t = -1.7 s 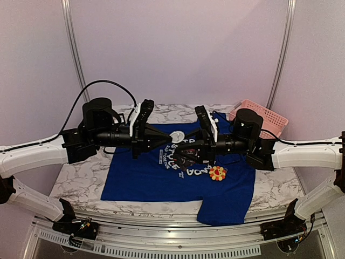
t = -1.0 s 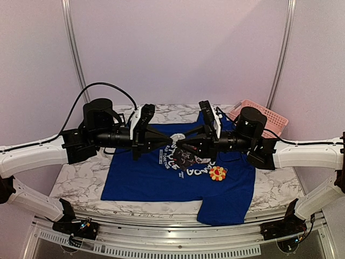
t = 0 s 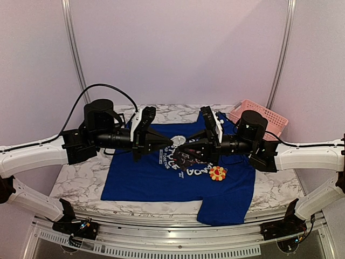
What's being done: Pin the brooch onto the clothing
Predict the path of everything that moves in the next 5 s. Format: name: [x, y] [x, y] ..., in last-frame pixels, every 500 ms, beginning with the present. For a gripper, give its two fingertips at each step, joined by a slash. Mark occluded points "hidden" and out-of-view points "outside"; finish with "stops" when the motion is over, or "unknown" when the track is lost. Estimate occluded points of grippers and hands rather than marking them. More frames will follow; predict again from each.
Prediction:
round white brooch: [178, 141] [178, 142] [178, 142] [178, 139] [179, 141] [180, 143] [182, 144] [182, 143] [191, 141] [218, 144] [221, 148]
orange and yellow flower brooch: [217, 173] [217, 173] [217, 173] [217, 173] [217, 173] [217, 173] [217, 173] [217, 173] [217, 173] [217, 173] [208, 178]
robot's left gripper: [173, 142]/[173, 143] [173, 144]/[173, 144] [173, 143]/[173, 144] [173, 140]/[173, 141] [173, 140]/[173, 140] [175, 144]/[175, 145] [176, 146]/[176, 146] [177, 146]/[177, 146] [176, 139]/[178, 154] [152, 169]/[150, 181] [138, 173]/[132, 185]
robot's right gripper: [179, 148]/[179, 143] [178, 146]/[178, 143] [178, 144]/[178, 143] [176, 141]/[176, 140] [173, 141]/[173, 138] [179, 157]/[180, 142] [197, 148]/[198, 137] [186, 147]/[186, 143] [192, 139]/[192, 138] [220, 144]/[220, 144] [222, 150]/[223, 150]

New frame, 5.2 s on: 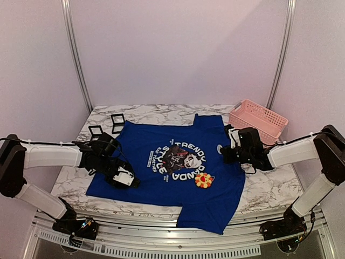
round white brooch: [220, 149] [218, 151] [215, 149] [211, 152] [208, 152] [205, 154] [203, 159] [203, 164] [198, 167] [194, 167] [194, 168]
blue printed T-shirt: [174, 168] [172, 170] [172, 170] [171, 171] [169, 172] stops
orange and yellow flower brooch: [204, 180] [202, 183] [202, 183] [199, 183] [196, 184] stops
robot's left gripper: [133, 175]/[127, 188] [170, 165]/[166, 178] [188, 170]/[188, 180] [186, 175]/[186, 177] [184, 173]/[184, 174] [185, 169]/[185, 174] [192, 170]/[192, 176] [192, 173]/[192, 174] stops
robot's right gripper: [222, 149]/[222, 149] [219, 151]/[219, 151] [218, 148]/[218, 148] [211, 153]/[211, 153] [211, 155]/[211, 155] [206, 157]/[206, 157] [209, 165]/[209, 165] [206, 165]/[207, 165] [203, 168]/[203, 168] [200, 172]/[200, 172] [198, 174]/[198, 174]

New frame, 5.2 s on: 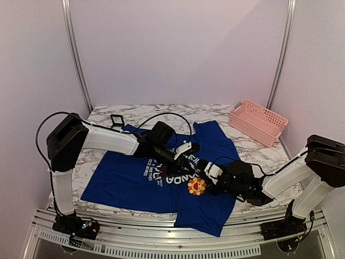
round white brooch: [195, 168] [196, 174] [196, 176] hidden [217, 161] stops
robot's left gripper: [193, 172]/[193, 173] [192, 175]/[192, 175] [193, 177]/[193, 177] [195, 170]/[195, 170] [190, 178]/[190, 178] [188, 183]/[187, 187] [190, 174]/[187, 185] [190, 169]/[188, 183] [189, 169]/[187, 183] [189, 165]/[188, 180] [192, 155]/[194, 167]
robot's right gripper: [197, 174]/[197, 174] [197, 178]/[197, 178] [194, 175]/[194, 175] [195, 178]/[195, 178] [212, 149]/[214, 148] [210, 159]/[214, 159] [217, 155]/[221, 155] [218, 157]/[220, 157] [217, 160]/[218, 160] [217, 159]/[217, 159] [216, 146]/[218, 146]

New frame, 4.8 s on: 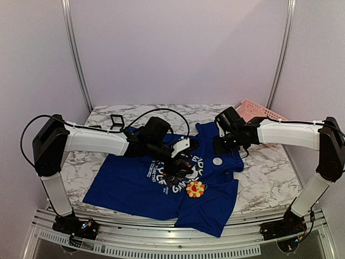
round white brooch: [217, 161] [217, 161] [217, 161] [217, 161] [217, 161] [217, 161] [217, 161] [217, 161] [217, 160] hidden [203, 143]
robot's left gripper: [191, 159]/[192, 172] [192, 154]/[195, 165] [190, 156]/[193, 166] [190, 154]/[194, 165] [190, 154]/[194, 165] [190, 154]/[194, 164] [190, 153]/[194, 164] [190, 154]/[194, 165] [190, 155]/[194, 165] [190, 154]/[194, 165] [189, 149]/[194, 157]
robot's right gripper: [216, 148]/[216, 148] [216, 153]/[221, 152] [214, 157]/[218, 156] [215, 160]/[216, 160] [216, 160]/[216, 160] [216, 160]/[216, 160] [214, 160]/[219, 159] [215, 162]/[217, 162] [216, 161]/[216, 161] [217, 152]/[217, 152] [203, 141]/[204, 141]

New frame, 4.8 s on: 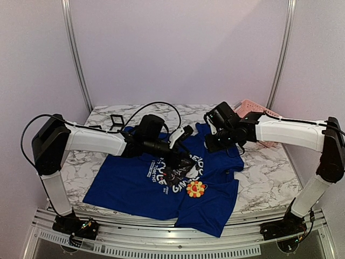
round white brooch: [207, 145] [198, 141] [193, 138] [193, 137] [193, 137] [193, 137] [192, 137] [192, 137] [193, 139] [194, 140] [198, 139]
robot's left gripper: [190, 153]/[194, 163] [193, 144]/[196, 148] [193, 145]/[194, 145] [193, 144]/[193, 144] [192, 144]/[192, 144] [193, 143]/[193, 143] [191, 145]/[191, 145] [192, 144]/[192, 144] [193, 146]/[193, 147] [194, 147]/[194, 148] [194, 146]/[193, 154]
robot's right gripper: [209, 145]/[209, 145] [195, 142]/[195, 142] [193, 140]/[193, 140] [192, 140]/[193, 140] [194, 144]/[196, 143] [199, 142]/[200, 141] [206, 146]/[207, 145] [215, 135]/[219, 132] [201, 138]/[204, 135] [199, 139]/[200, 138] [199, 141]/[199, 141]

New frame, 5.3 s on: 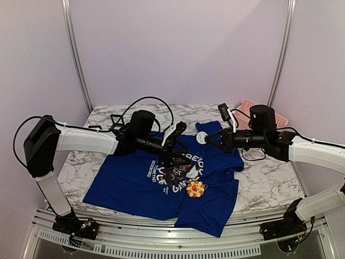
round white brooch: [202, 138] [201, 138] [193, 148] [187, 159] [186, 160] [188, 147] [194, 115] [197, 111] [199, 112] [198, 123] [197, 133]
robot's left gripper: [189, 152]/[190, 162] [186, 147]/[187, 159] [182, 148]/[182, 161] [182, 156]/[181, 161] [183, 160]/[183, 160] [185, 150]/[185, 150] [189, 109]/[189, 109] [194, 108]/[194, 108] [194, 108]/[194, 108] [190, 120]/[189, 127] [184, 142]/[184, 150]
robot's right gripper: [205, 139]/[205, 139] [206, 139]/[206, 139] [192, 157]/[193, 157] [188, 162]/[189, 162] [187, 163]/[187, 162] [195, 156]/[200, 150] [202, 130]/[208, 125] [197, 114]/[199, 111] [197, 114]/[197, 113] [200, 128]/[200, 127] [194, 149]/[194, 149]

